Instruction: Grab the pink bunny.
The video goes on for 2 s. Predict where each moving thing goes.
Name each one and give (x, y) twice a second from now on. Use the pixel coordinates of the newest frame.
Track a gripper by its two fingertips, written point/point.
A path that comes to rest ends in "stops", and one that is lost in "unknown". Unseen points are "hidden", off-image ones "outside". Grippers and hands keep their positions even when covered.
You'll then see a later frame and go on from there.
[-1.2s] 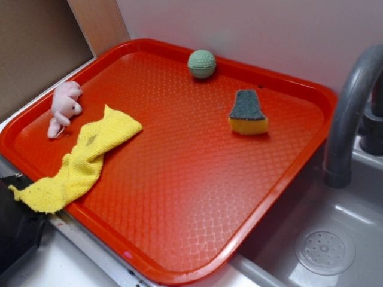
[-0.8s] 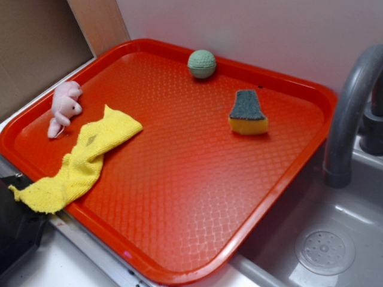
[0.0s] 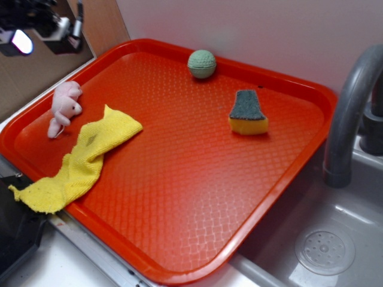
pink plush bunny: (65, 106) (63, 105) (57, 99) (51, 93) (45, 87)
robot's right gripper: (26, 43)/(68, 38) (40, 65)/(80, 64) (47, 88)/(84, 92) (57, 96)/(92, 100) (52, 71)/(76, 76)

